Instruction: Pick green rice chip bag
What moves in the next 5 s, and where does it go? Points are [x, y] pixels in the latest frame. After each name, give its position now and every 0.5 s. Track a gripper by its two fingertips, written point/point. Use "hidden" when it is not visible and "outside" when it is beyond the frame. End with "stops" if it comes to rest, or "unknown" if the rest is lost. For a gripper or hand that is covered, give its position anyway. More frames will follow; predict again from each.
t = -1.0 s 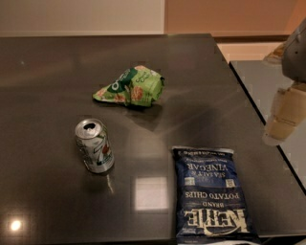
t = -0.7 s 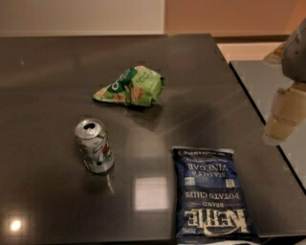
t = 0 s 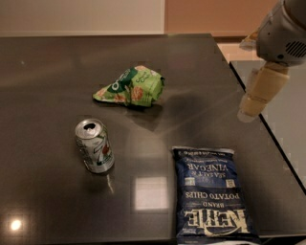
green rice chip bag: [132, 89] [132, 89] [132, 89] [132, 89] [132, 89] [132, 89] [132, 89] [133, 89] [134, 89] [141, 78] [149, 63]
robot gripper: [245, 118]/[241, 45] [216, 107]/[218, 42] [185, 98]/[190, 41] [169, 97]/[177, 46] [153, 96]/[163, 50] [141, 97]/[152, 55] [136, 100]/[147, 60] [135, 102]/[143, 72] [137, 100]/[141, 84] [144, 86]/[147, 76] [156, 71]/[157, 61]

